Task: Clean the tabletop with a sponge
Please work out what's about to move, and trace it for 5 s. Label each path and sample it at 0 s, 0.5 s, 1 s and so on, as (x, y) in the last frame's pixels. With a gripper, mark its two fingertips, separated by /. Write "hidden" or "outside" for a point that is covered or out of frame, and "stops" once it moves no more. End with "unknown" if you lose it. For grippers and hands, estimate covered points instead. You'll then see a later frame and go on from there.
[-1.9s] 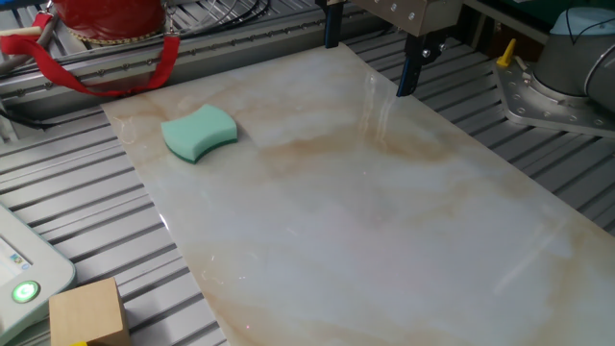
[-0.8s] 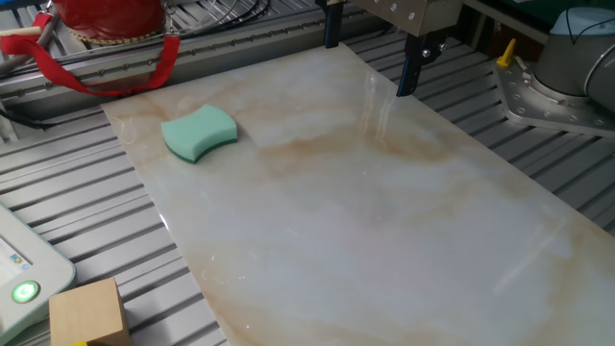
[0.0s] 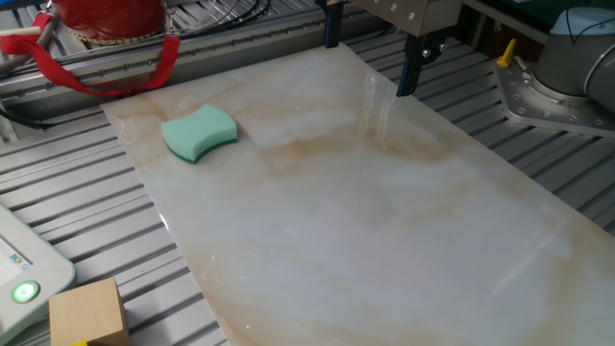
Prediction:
gripper: (404, 86)/(334, 41) (404, 86)/(334, 41) (362, 63)/(358, 60) (361, 63)/(357, 60) (363, 65)/(359, 62) (361, 66)/(357, 63) (361, 67)/(357, 64) (363, 68)/(359, 65) (364, 70)/(360, 67) (367, 67)/(363, 64) (370, 63)/(365, 60)

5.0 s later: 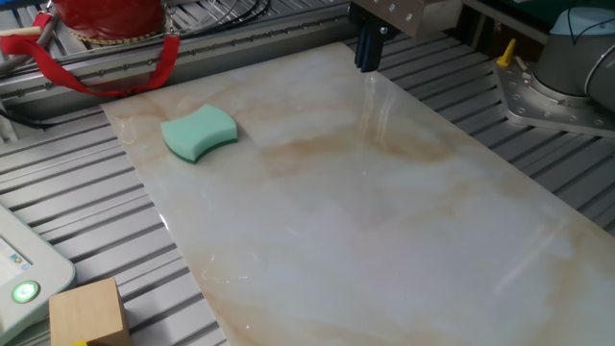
gripper: (370, 63)/(365, 60) (371, 60)/(367, 57) (376, 62)/(371, 59) (374, 61)/(370, 58) (382, 65)/(378, 62) (342, 108)/(338, 106) (260, 115)/(257, 113) (209, 93)/(206, 91) (199, 87)/(195, 84) (197, 94)/(194, 91) (201, 105)/(197, 102)

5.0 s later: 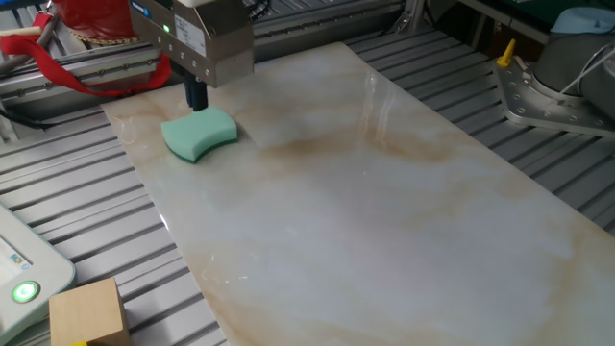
gripper: (201, 105)/(197, 102) (206, 118)/(202, 116) (211, 131)/(208, 128) (211, 125)/(208, 123) (211, 117)/(207, 114) (196, 116)/(192, 113) (216, 130)/(212, 128) (168, 134)/(164, 132) (167, 114)/(163, 112) (185, 115)/(182, 113) (182, 122)/(180, 120)

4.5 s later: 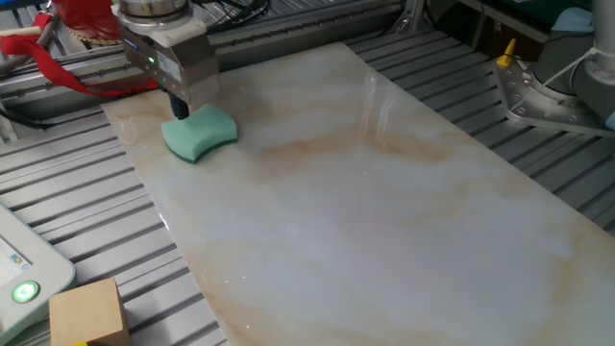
gripper: (184, 113)/(181, 111) (183, 121)/(181, 118) (180, 128)/(177, 125) (183, 131)/(181, 128) (189, 133)/(186, 131) (194, 125)/(191, 122) (196, 121)/(193, 119) (195, 122)/(193, 119) (198, 123)/(195, 121) (206, 128)/(203, 127) (194, 125)/(191, 123)

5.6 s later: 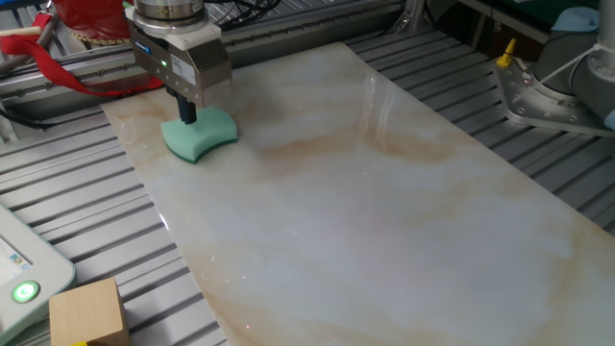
gripper: (191, 119)/(188, 117) (192, 117)/(189, 114) (192, 121)/(184, 114) (213, 134)/(172, 108) (221, 135)/(173, 107) (218, 137)/(182, 113) (215, 139)/(182, 113) stops

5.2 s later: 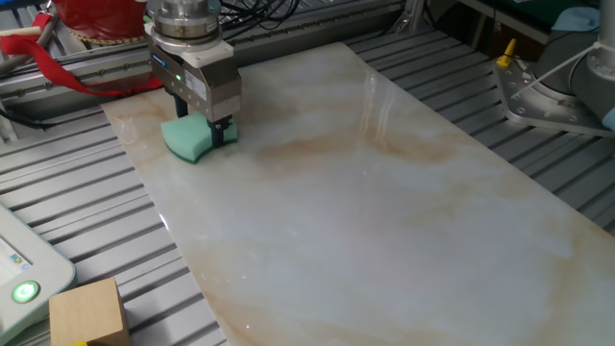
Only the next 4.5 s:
gripper: (217, 141)/(185, 115) (213, 139)/(189, 118) (213, 139)/(189, 118) (207, 134)/(193, 121) (202, 128)/(200, 126) (201, 128)/(199, 126) (200, 127)/(198, 124) (202, 124)/(200, 122) (208, 124)/(206, 122) (214, 128)/(212, 126)

